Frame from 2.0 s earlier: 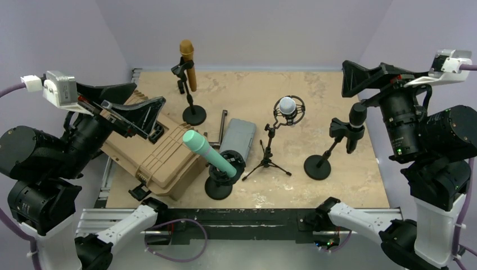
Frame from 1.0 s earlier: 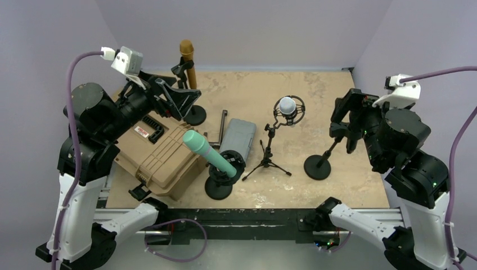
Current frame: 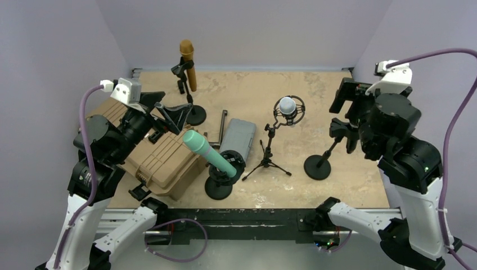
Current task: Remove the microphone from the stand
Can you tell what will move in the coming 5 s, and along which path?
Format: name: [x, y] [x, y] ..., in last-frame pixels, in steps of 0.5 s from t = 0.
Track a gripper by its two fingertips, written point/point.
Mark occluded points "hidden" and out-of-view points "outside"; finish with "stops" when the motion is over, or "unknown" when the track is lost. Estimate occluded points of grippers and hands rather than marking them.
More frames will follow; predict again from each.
white microphone: [285, 109] [285, 109] [285, 109] hidden hidden hidden [293, 97] [304, 80] [326, 59] [337, 54] [350, 59]
robot's right gripper: [337, 89]/[373, 93] [289, 84]/[318, 71] [275, 99]/[297, 86] [278, 109]/[298, 97] [281, 109]/[297, 100] [281, 107]/[294, 99] [283, 93]/[297, 85] [299, 73]/[316, 65] [329, 51]/[349, 50] [336, 37]/[352, 39] [365, 49]/[376, 56]

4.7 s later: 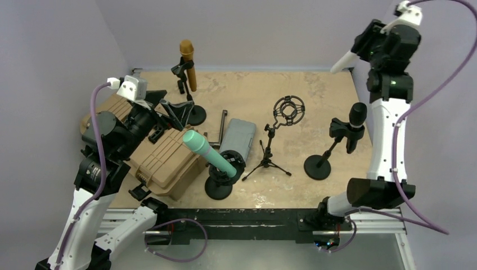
white microphone: [356, 51] [344, 67] [333, 82] [325, 94] [319, 105] [315, 112] [314, 114] [306, 111] [290, 104] [278, 101] [270, 100]
black microphone with round-base stand: [338, 142] [338, 142] [338, 142] [338, 142] [338, 137] [340, 131] stops
robot's right gripper: [359, 38]/[373, 43] [357, 62]/[364, 69] [346, 72]/[352, 78] [336, 85]/[341, 91] [327, 91]/[329, 99] [322, 99]/[325, 107] [320, 100]/[324, 107] [319, 99]/[325, 109] [322, 98]/[331, 108] [334, 74]/[348, 83] [350, 32]/[369, 40]

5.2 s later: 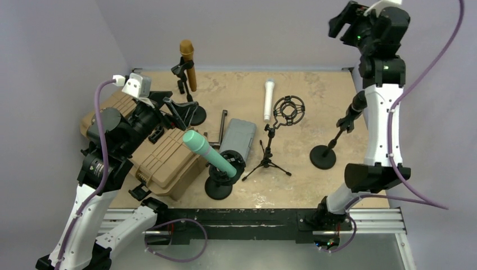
white microphone: [268, 100] [273, 100] [281, 102] [290, 104] [299, 107] [310, 114] [321, 120] [329, 130] [333, 134] stops
robot's left gripper: [173, 92]/[197, 101] [174, 92]/[198, 101] [175, 92]/[199, 101] [162, 91]/[188, 98] [178, 83]/[200, 96] [220, 96]/[239, 114] [230, 98]/[250, 118] [223, 97]/[244, 119] [242, 101]/[262, 119] [249, 110]/[270, 125] [247, 110]/[267, 127]
robot's right gripper: [330, 21]/[352, 26] [273, 71]/[292, 68] [275, 116]/[289, 112] [269, 139]/[280, 138] [270, 152]/[281, 150] [268, 154]/[276, 153] [267, 157]/[274, 156] [269, 154]/[271, 154] [266, 153]/[269, 152] [260, 151]/[264, 151] [258, 164]/[271, 163]

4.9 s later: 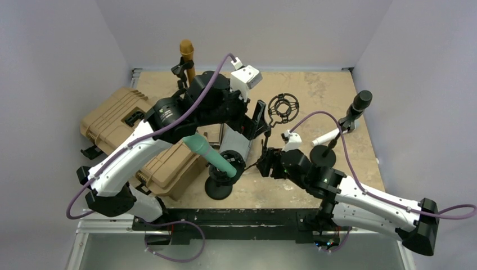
black tripod stand with shock mount: [271, 137] [271, 137] [271, 137] [272, 135] [270, 134] [271, 142] [273, 144] [273, 143] [277, 140] [287, 119] [286, 84]
robot's left gripper: [248, 111]/[268, 127] [204, 104]/[225, 126] [195, 99]/[218, 120] [193, 99]/[217, 119] [194, 99]/[218, 119] [197, 99]/[220, 119] [200, 99]/[223, 119] [200, 99]/[224, 120] [200, 100]/[223, 120] [178, 98]/[203, 117] [167, 94]/[195, 110]
robot's right gripper: [257, 165]/[271, 164] [261, 156]/[269, 158] [260, 154]/[266, 156] [261, 152]/[266, 152] [263, 150]/[268, 150] [256, 157]/[270, 157] [261, 149]/[271, 151] [260, 146]/[273, 146] [267, 138]/[273, 138] [280, 113]/[285, 114] [280, 70]/[285, 71]

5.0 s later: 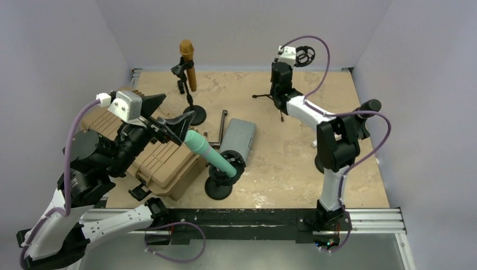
mint green microphone: [209, 153] [209, 153] [209, 154] [207, 158] [205, 159] [209, 152] [211, 149] [213, 146] [214, 125] [248, 69] [281, 106]
robot's left gripper: [167, 94]/[194, 110] [168, 94]/[194, 106] [169, 103]/[192, 115] [169, 129]/[188, 138] [164, 127]/[185, 136] [172, 116]/[195, 126] [160, 100]/[185, 113] [132, 101]/[163, 107] [124, 105]/[156, 108] [128, 105]/[159, 108] [133, 106]/[164, 110]
robot's right gripper: [280, 69]/[285, 69] [278, 61]/[284, 61] [267, 79]/[288, 80] [251, 131]/[272, 125] [248, 120]/[267, 106] [216, 153]/[227, 126] [205, 158]/[217, 136] [206, 149]/[211, 142] [204, 127]/[210, 119] [239, 59]/[249, 58] [281, 108]/[288, 110]

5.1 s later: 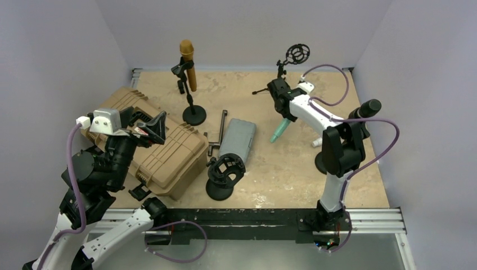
mint green microphone: [290, 119] [297, 114] [303, 121] stops
robot's left gripper: [134, 106]/[165, 110] [133, 106]/[164, 111] [132, 107]/[163, 112] [133, 107]/[164, 112] [140, 105]/[171, 111] [151, 103]/[180, 110] [159, 103]/[187, 112] [161, 104]/[189, 114] stops
robot's right gripper: [290, 112]/[296, 116] [305, 108]/[308, 113] [309, 117]/[314, 122] [295, 106]/[310, 117] [265, 111]/[288, 114] [233, 129]/[244, 116] [222, 147]/[225, 134] [210, 157]/[212, 144] [211, 161]/[209, 148] [213, 163]/[209, 149] [213, 168]/[210, 157]

